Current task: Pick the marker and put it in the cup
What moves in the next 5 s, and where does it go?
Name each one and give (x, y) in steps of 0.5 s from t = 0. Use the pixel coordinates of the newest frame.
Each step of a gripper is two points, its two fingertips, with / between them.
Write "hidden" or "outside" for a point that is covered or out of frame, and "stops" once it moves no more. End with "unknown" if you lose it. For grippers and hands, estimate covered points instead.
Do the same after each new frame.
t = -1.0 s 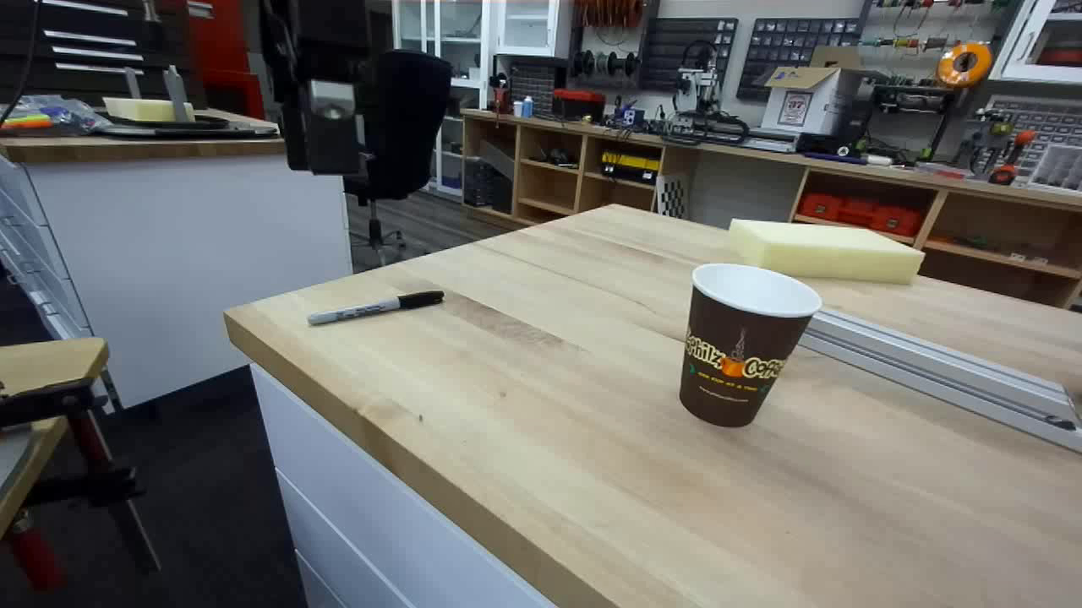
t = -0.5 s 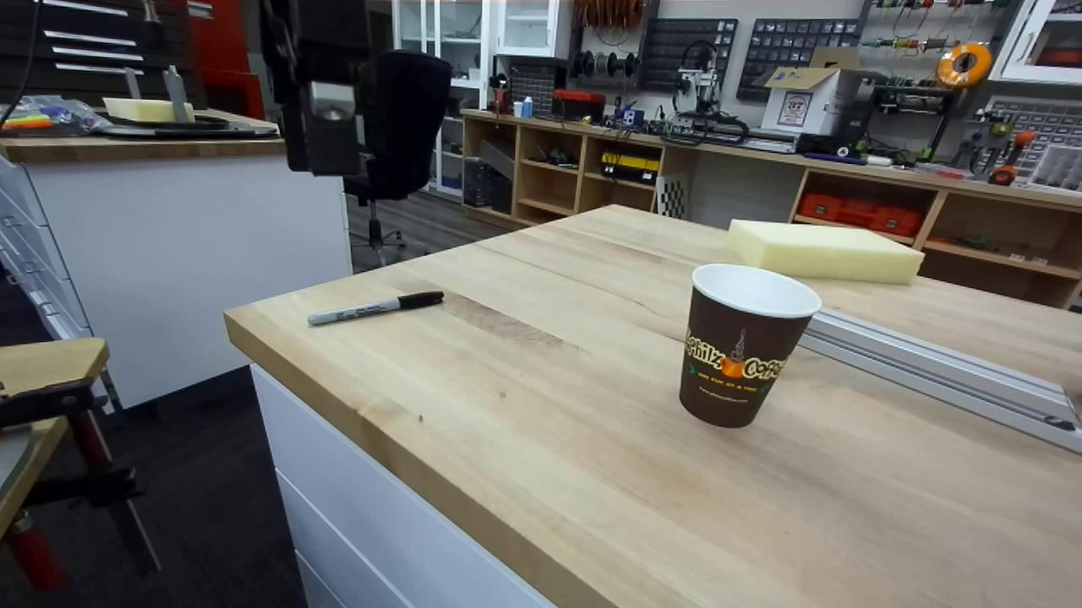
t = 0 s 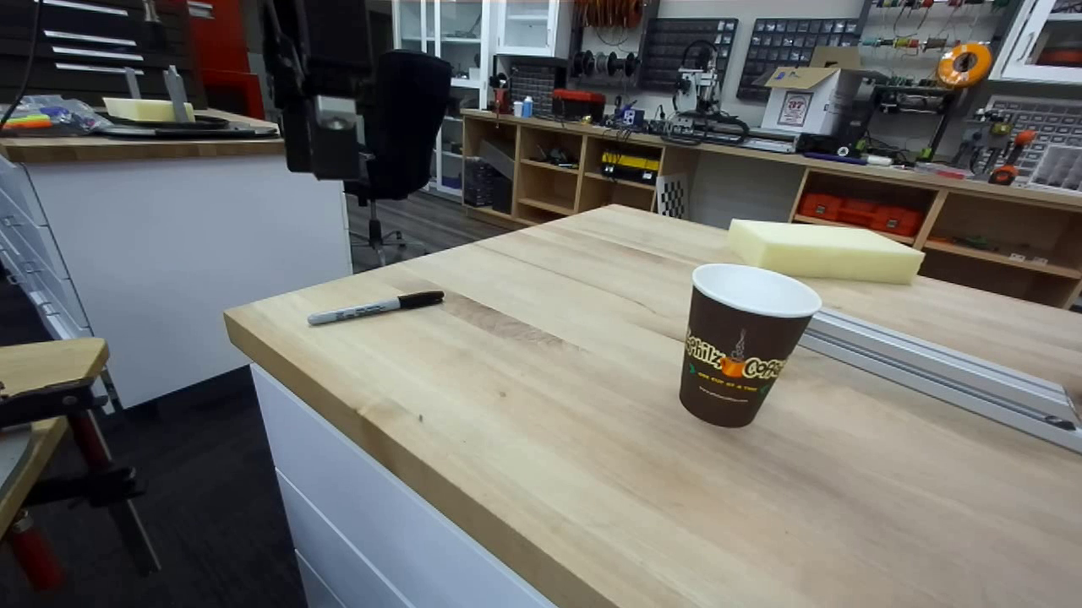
black and gray marker: (377, 307) (377, 307) (377, 307) (377, 307) (377, 307) (377, 307) (377, 307) (377, 307) (376, 304) (412, 267) (460, 225)
black robot gripper: (336, 179)/(299, 171) (333, 211)/(300, 186) (350, 243)/(318, 211) (355, 269)/(321, 240) (359, 295)/(324, 270) (372, 308)/(337, 283) (385, 318)/(351, 294) (384, 320)/(364, 306) (382, 312)/(371, 304) (421, 274)/(411, 269) (470, 232)/(458, 227)

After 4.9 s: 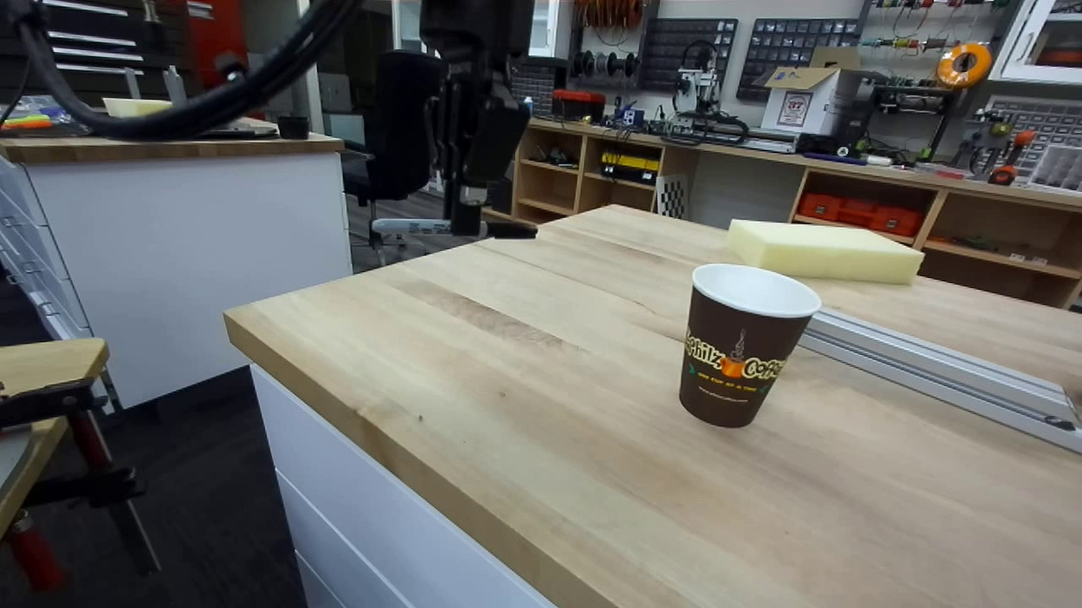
black and gray marker: (455, 228) (494, 207) (531, 205) (569, 205) (638, 211) (685, 218) (690, 222) (692, 231) (700, 259) (722, 326) (722, 332)
black robot gripper: (465, 235)/(453, 230) (505, 214)/(491, 209) (542, 213)/(527, 208) (581, 213)/(566, 208) (651, 221)/(635, 214) (700, 230)/(681, 221) (703, 235)/(686, 225) (704, 244)/(688, 234) (709, 264)/(692, 252) (718, 271)/(684, 255) (826, 209)/(737, 192)

